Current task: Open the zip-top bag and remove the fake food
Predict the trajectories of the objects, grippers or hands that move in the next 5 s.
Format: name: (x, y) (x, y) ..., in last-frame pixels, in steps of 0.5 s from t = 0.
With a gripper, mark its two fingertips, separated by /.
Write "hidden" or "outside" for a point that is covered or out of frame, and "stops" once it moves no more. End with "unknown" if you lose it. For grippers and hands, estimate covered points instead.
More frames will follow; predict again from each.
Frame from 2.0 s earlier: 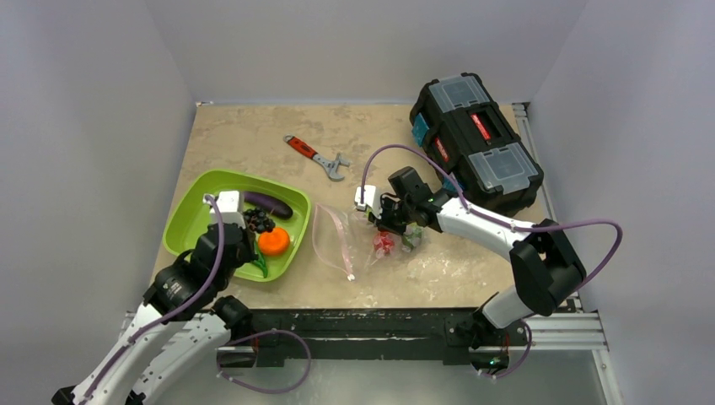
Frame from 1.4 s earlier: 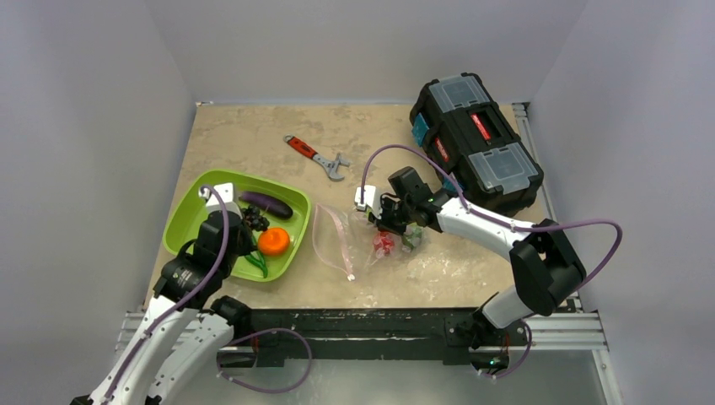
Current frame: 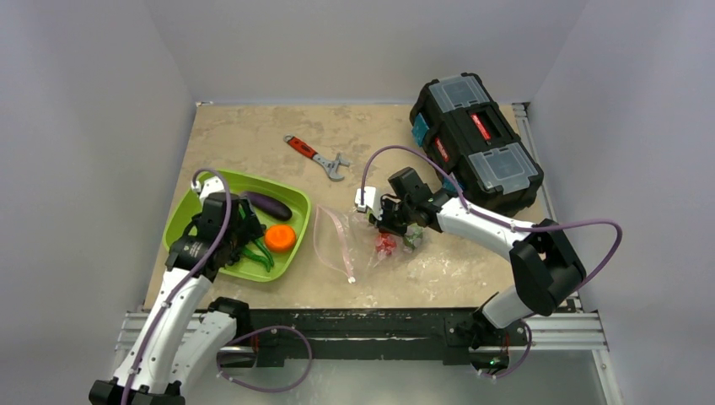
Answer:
robot's left gripper: (229, 237)/(255, 226) (249, 234)/(278, 228) (273, 239)/(298, 238) (294, 246)/(316, 248) (299, 249)/(320, 250) (308, 256)/(328, 259) (318, 262)/(337, 265) (325, 261)/(343, 265) (324, 264)/(340, 267) (303, 267)/(316, 269) (312, 262)/(324, 264)
robot's right gripper: (380, 230)/(380, 230) (380, 231)/(380, 231) (379, 232)/(379, 232) (379, 232)/(379, 232) (379, 233)/(379, 233) (379, 234)/(379, 234) (379, 235)/(379, 234) (379, 236)/(379, 233) (379, 245)/(380, 234) (387, 250)/(384, 233) (396, 254)/(391, 237)

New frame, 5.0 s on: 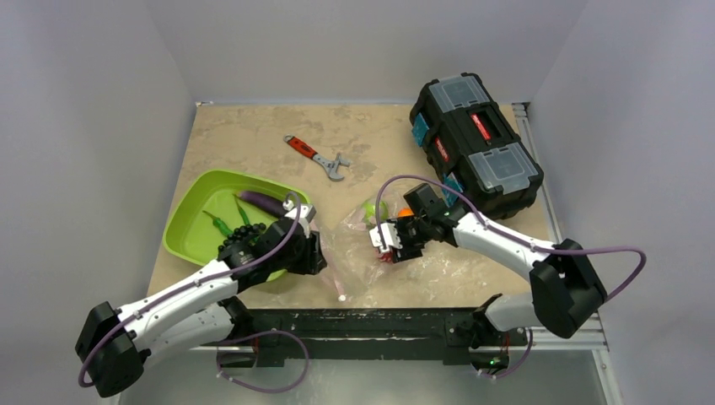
clear zip-top bag: (366, 249) (373, 250) (376, 251) (376, 253) (377, 257) (378, 262) (373, 266) (371, 270) (374, 268) (374, 265) (374, 261)
red fake fruit: (384, 253) (373, 257) (367, 260) (365, 263) (365, 265) (366, 266) (370, 272) (374, 277) (378, 277) (379, 270) (378, 265)
light green round fake vegetable: (377, 211) (375, 215) (371, 219) (365, 223) (367, 229) (370, 235) (372, 238) (377, 239) (382, 238) (379, 236) hidden
orange and green fake fruit: (410, 225) (403, 233) (397, 238) (392, 240) (394, 242) (399, 245) (401, 247) (404, 249) (410, 251) (408, 249) (405, 244)
robot's left gripper: (314, 261)/(325, 263) (333, 258)/(342, 260) (339, 264)/(348, 266) (342, 262)/(353, 266) (346, 256)/(357, 269) (346, 266)/(354, 285) (353, 266)/(358, 289) (361, 262)/(363, 286) (374, 265)/(375, 287) (373, 262)/(376, 283) (374, 257)/(378, 280)
robot's right gripper: (396, 254)/(391, 237) (387, 257)/(387, 255) (381, 264)/(378, 255) (375, 264)/(375, 264) (376, 267)/(376, 267) (382, 273)/(382, 273) (386, 277)/(386, 277) (386, 278)/(386, 278) (396, 283)/(396, 283) (389, 273)/(385, 267) (380, 266)/(380, 265)

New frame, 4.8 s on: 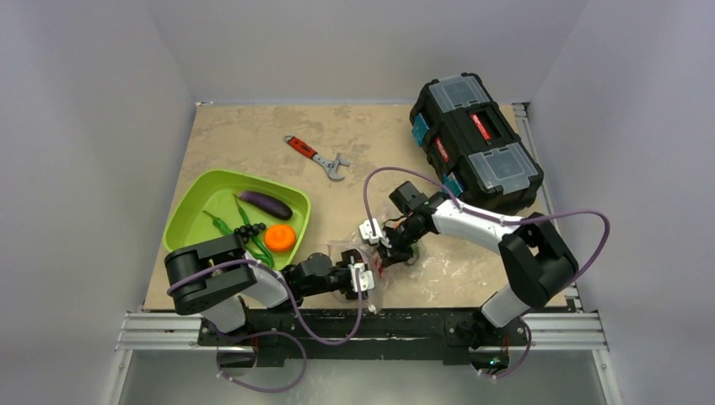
clear zip-top bag: (374, 262) (375, 259) (374, 257) (371, 257) (372, 257) (380, 255) (383, 252) (385, 251) (385, 252) (382, 253) (376, 254)
red fake fruit: (378, 265) hidden hidden (357, 269) (348, 268) (347, 268) (350, 266) (352, 264) (351, 264) (349, 262) (340, 262)
robot's left gripper: (372, 259)/(376, 282) (376, 256)/(380, 275) (365, 252)/(374, 279) (354, 254)/(359, 281) (346, 248)/(353, 275) (348, 252)/(357, 277) (354, 248)/(363, 272) (355, 249)/(364, 274) (354, 253)/(358, 263) (352, 251)/(355, 256) (339, 254)/(343, 260)

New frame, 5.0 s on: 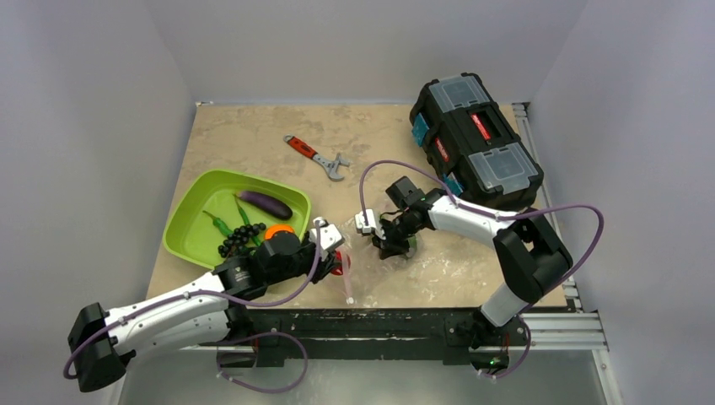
clear zip-top bag: (375, 254) (370, 254) (365, 255) (364, 255) stops
red fake fruit: (338, 263) (321, 253) (304, 243) (287, 235) hidden hidden hidden hidden hidden hidden hidden
robot's left gripper: (338, 255)/(341, 260) (323, 255)/(327, 260) (300, 236)/(306, 240) (272, 227)/(278, 228) (258, 229)/(265, 229) (249, 238)/(256, 236) (241, 240)/(257, 235) (236, 242)/(260, 234) (250, 240)/(277, 235) (280, 238)/(306, 240) (298, 245)/(322, 249)

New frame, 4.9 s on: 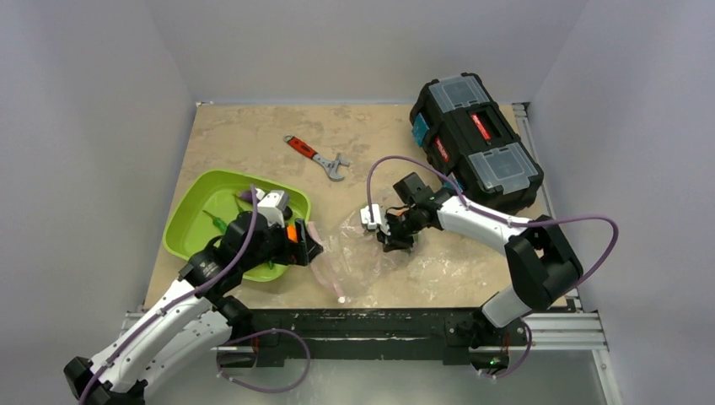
robot's left gripper: (297, 244)/(321, 248) (306, 248)/(328, 252) (309, 250)/(331, 254) (310, 251)/(332, 254) (310, 252)/(332, 255) (310, 251)/(332, 255) (310, 252)/(331, 256) (310, 253)/(331, 258) stops
robot's right gripper: (383, 250)/(383, 249) (386, 247)/(385, 246) (386, 247)/(386, 246) (387, 247)/(387, 244) (388, 248)/(387, 242) (388, 250)/(386, 238) (394, 247)/(391, 229) (402, 233)/(400, 212) (400, 225)/(398, 204) (402, 220)/(398, 199) (403, 215)/(400, 194)

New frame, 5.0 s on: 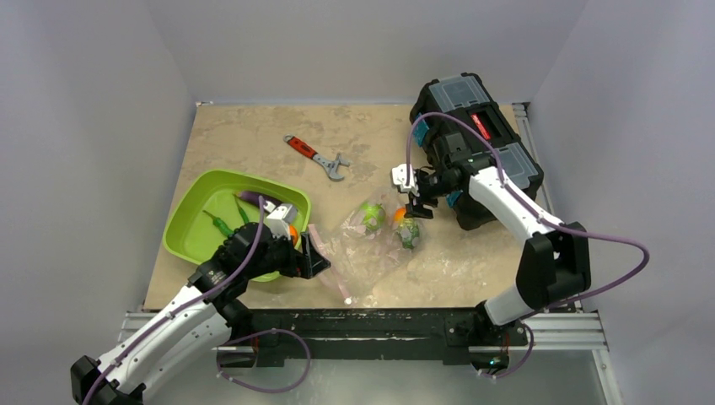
clear zip-top bag: (364, 248) (364, 248) (364, 248) (369, 246) (378, 245) (377, 249) (374, 251) (370, 258) (367, 265) (364, 266) (365, 259)
light green round fake vegetable: (372, 216) (372, 216) (372, 216) (370, 218) (366, 224) (361, 229) (355, 232) (347, 241) (342, 247) stops
orange and green fake fruit: (407, 228) (407, 228) (407, 228) (407, 228) (408, 231) (408, 238) (406, 242) (403, 252) (401, 262) (400, 267) (400, 258)
robot's left gripper: (309, 259)/(329, 263) (309, 259)/(329, 264) (308, 265)/(322, 268) (325, 255)/(334, 258) (339, 241)/(349, 249) (336, 244)/(350, 256) (331, 239)/(352, 258) (334, 238)/(355, 257) (340, 238)/(359, 258) (343, 240)/(357, 254) (337, 239)/(351, 254)
robot's right gripper: (404, 215)/(401, 194) (404, 211)/(401, 191) (388, 217)/(383, 198) (381, 216)/(375, 200) (380, 223)/(380, 223) (382, 230)/(371, 208) (369, 233)/(359, 215) (364, 243)/(361, 239) (362, 255)/(362, 255) (363, 255)/(363, 255) (366, 238)/(366, 238)

